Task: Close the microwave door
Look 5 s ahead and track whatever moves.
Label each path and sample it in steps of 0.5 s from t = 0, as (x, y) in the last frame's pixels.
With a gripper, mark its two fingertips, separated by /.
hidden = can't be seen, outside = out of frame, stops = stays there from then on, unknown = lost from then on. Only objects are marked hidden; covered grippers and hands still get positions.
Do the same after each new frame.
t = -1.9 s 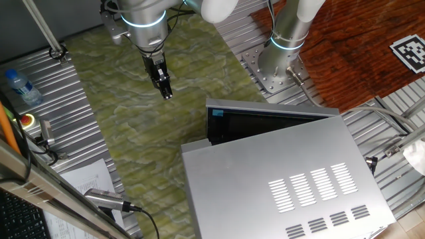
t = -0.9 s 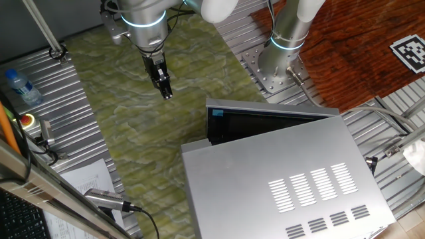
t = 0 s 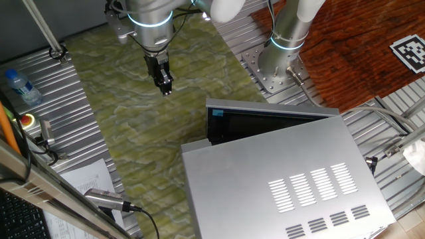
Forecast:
gripper: (165, 94)/(157, 81) (163, 90)/(160, 86) (162, 88)/(162, 88) (169, 85)/(169, 85) (178, 82)/(178, 82) (181, 82)/(181, 82) (183, 81)/(183, 81) (184, 81)/(184, 81) (183, 82)/(183, 82) (185, 82)/(185, 82) (198, 84)/(198, 84)

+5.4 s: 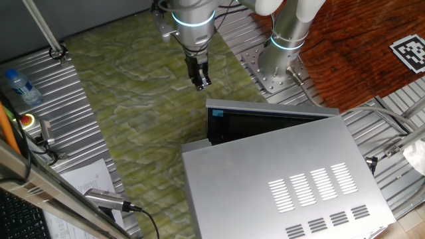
microwave door: (267, 120) (267, 120) (267, 120) (267, 120) (267, 124) (267, 125) (267, 126) (268, 127) (270, 134) stops
gripper: (199, 88)/(199, 88) (202, 87)/(202, 87) (214, 92)/(214, 92) (216, 100)/(216, 100) (217, 109)/(217, 109) (220, 116)/(220, 116) (221, 116)/(221, 116) (221, 114)/(221, 114) (226, 128)/(226, 128) (229, 125)/(229, 125) (228, 109)/(228, 109)

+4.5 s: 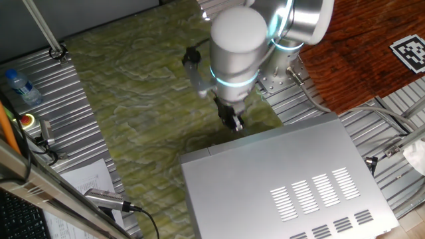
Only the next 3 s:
gripper: (229, 125)/(229, 125) (228, 109)/(228, 109) (231, 94)/(231, 94) (226, 93)/(226, 93) (224, 95)/(224, 95) (224, 95)/(224, 95) (211, 85)/(211, 85)

